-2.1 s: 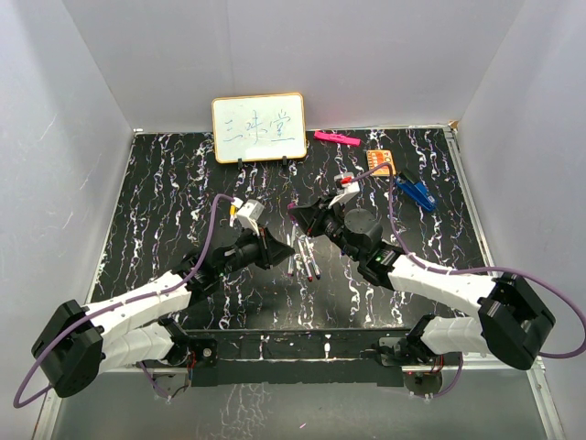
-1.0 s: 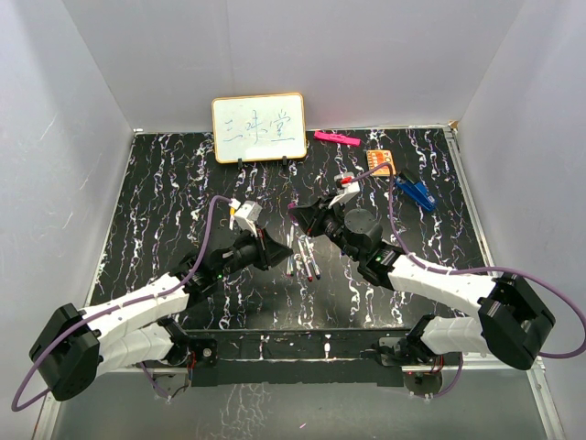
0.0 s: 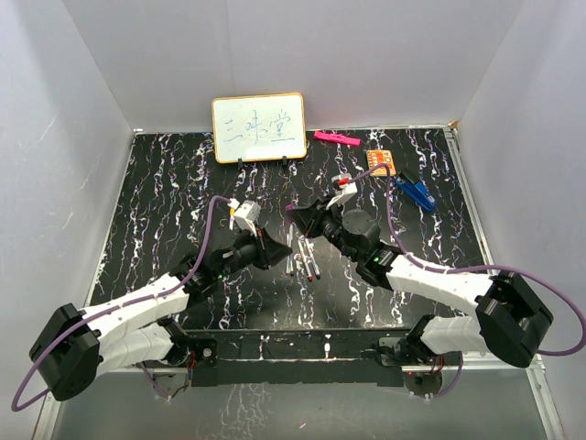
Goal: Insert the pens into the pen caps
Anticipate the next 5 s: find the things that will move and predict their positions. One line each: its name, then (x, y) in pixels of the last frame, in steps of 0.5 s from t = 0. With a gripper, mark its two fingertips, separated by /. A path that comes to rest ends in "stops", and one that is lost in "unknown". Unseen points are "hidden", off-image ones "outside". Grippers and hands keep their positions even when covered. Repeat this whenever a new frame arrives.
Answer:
white pen with magenta end: (289, 247) (288, 246) (288, 244) (285, 242) (275, 242) (267, 243) (264, 240) (251, 236) (241, 232) (241, 228) (242, 224)
magenta pen cap: (289, 212) (287, 215) (285, 217) (281, 218) (274, 220) (266, 221) (266, 218) hidden hidden hidden hidden
left gripper: (293, 251)/(291, 248) (291, 248)/(289, 246) (291, 245)/(289, 242) (287, 244)/(285, 241) (278, 244)/(275, 241) (270, 245)/(266, 242) (265, 241)/(262, 240) (254, 238)/(249, 237) (244, 234)/(238, 234) (244, 231)/(238, 231) (247, 225)/(237, 225)
right gripper: (286, 214)/(289, 210) (283, 216)/(287, 213) (281, 218)/(285, 214) (279, 220)/(282, 216) (271, 222)/(275, 218) (263, 224)/(267, 220) (264, 224)/(272, 218) (289, 224)/(303, 223) (312, 226)/(331, 228) (319, 237)/(340, 239) (321, 240)/(342, 241)

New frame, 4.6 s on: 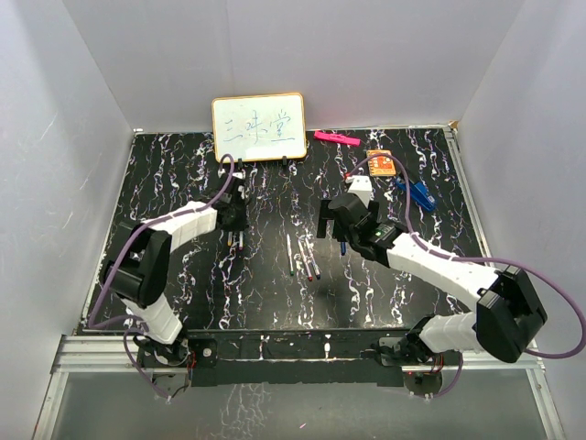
left gripper: (244, 230)/(238, 230) (247, 225)/(237, 225) (259, 230)/(248, 231) (276, 242)/(265, 243) (293, 254)/(282, 256) (297, 258)/(288, 259) (299, 257)/(290, 259) (300, 256)/(292, 258) (299, 257)/(292, 258) (295, 257)/(289, 257) (287, 257)/(281, 256)
right gripper: (320, 238)/(342, 240) (321, 240)/(342, 242) (324, 241)/(345, 244) (328, 243)/(348, 246) (333, 245)/(352, 249) stops

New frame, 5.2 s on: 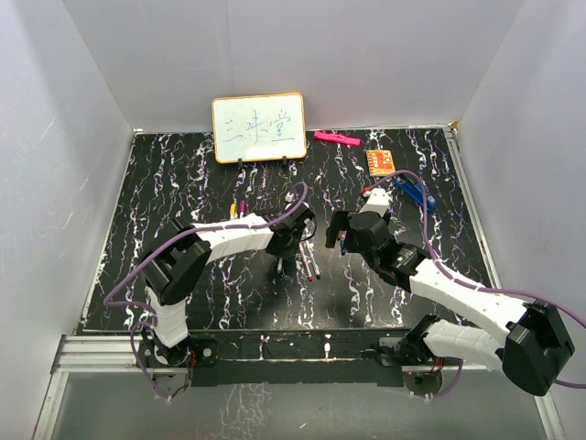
white pen with green end: (284, 254) (286, 254) (286, 254) (274, 261) (263, 269) stops
left gripper: (286, 257)/(279, 256) (288, 258)/(282, 257) (288, 258)/(281, 256) (276, 264)/(270, 262) (265, 271)/(259, 268) stops
right gripper: (330, 247)/(349, 251) (330, 246)/(349, 250) (327, 241)/(345, 245) (325, 237)/(343, 241) (324, 234)/(340, 237) (319, 232)/(336, 235) (321, 232)/(335, 235) (326, 233)/(336, 235) stops

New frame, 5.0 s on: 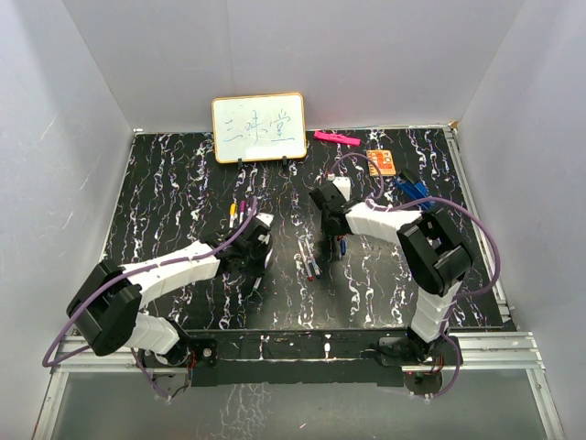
white pen with green end: (263, 269) (287, 262) (304, 252) (305, 245) (304, 241) (305, 238) (303, 237) (303, 237) stops
green pen cap: hidden (321, 207) (317, 204) (313, 201) (311, 200) (309, 200) (309, 201) (307, 203) (305, 206) (301, 210) (299, 213)
left gripper: (265, 273)/(258, 270) (288, 266)/(284, 264) (306, 258)/(303, 255) (307, 251)/(305, 248) (307, 247)/(305, 245) (307, 245)/(306, 243) (306, 245)/(304, 242) stops
right gripper: (328, 233)/(334, 235) (322, 217)/(327, 215) (314, 206)/(318, 203) (310, 203)/(314, 200) (308, 203)/(312, 199) (307, 202)/(310, 199) (306, 203)/(310, 200) (304, 206)/(308, 202) (301, 209)/(305, 205) (297, 213)/(301, 209) (295, 216)/(299, 212)

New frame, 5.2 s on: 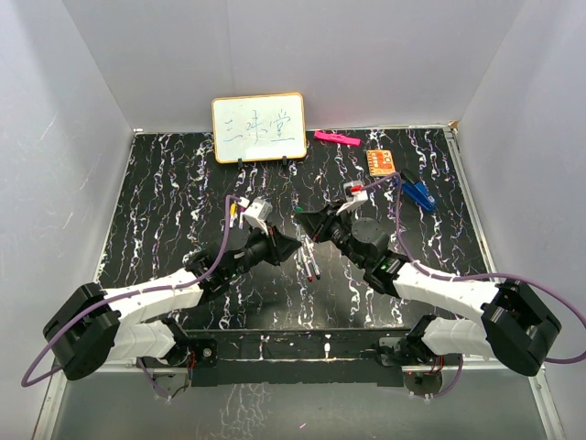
white pen with green end: (299, 241) (298, 240) (294, 238) (291, 235) (285, 234) (277, 228) (269, 228) (254, 228) stops
green pen cap: (299, 214) (295, 214) (291, 211) (287, 209) (281, 211) (271, 205) (267, 207) (254, 208) (256, 206) hidden hidden
left gripper: (302, 245)/(300, 242) (299, 245)/(298, 242) (296, 242)/(295, 239) (293, 238)/(291, 236) (288, 238)/(286, 235) (280, 231)/(277, 228) (271, 233)/(267, 231) (257, 233)/(252, 233) (258, 228)/(252, 228) (257, 229)/(247, 229) (259, 226)/(246, 226)
right gripper: (295, 216)/(299, 213) (290, 216)/(295, 213) (287, 214)/(291, 211) (284, 213)/(287, 209) (277, 214)/(282, 210) (277, 219)/(287, 214) (297, 223)/(317, 227) (329, 222)/(347, 227) (335, 232)/(353, 238) stops

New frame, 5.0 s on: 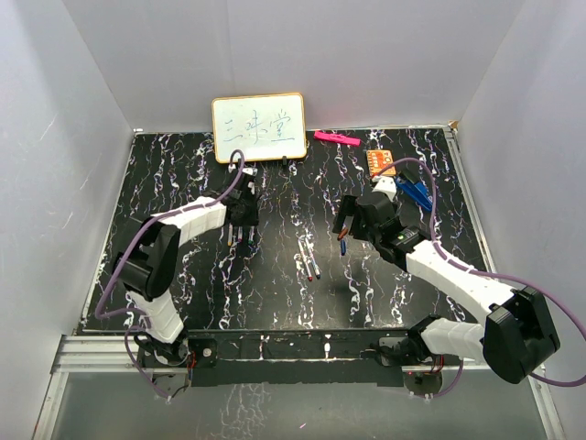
white pen with red end: (305, 260) (305, 260) (305, 260) (304, 261) (302, 262) (299, 264) (291, 267) (289, 268) (289, 268) (282, 270) (274, 267)
left gripper: (259, 225)/(246, 225) (286, 236)/(274, 236) (302, 257)/(291, 257) (307, 264)/(296, 265) (306, 264)/(298, 265) (303, 266)/(296, 266) (294, 270)/(288, 269) (291, 271)/(285, 269) (290, 271)/(285, 269) (284, 273)/(278, 270) (275, 273)/(269, 270)

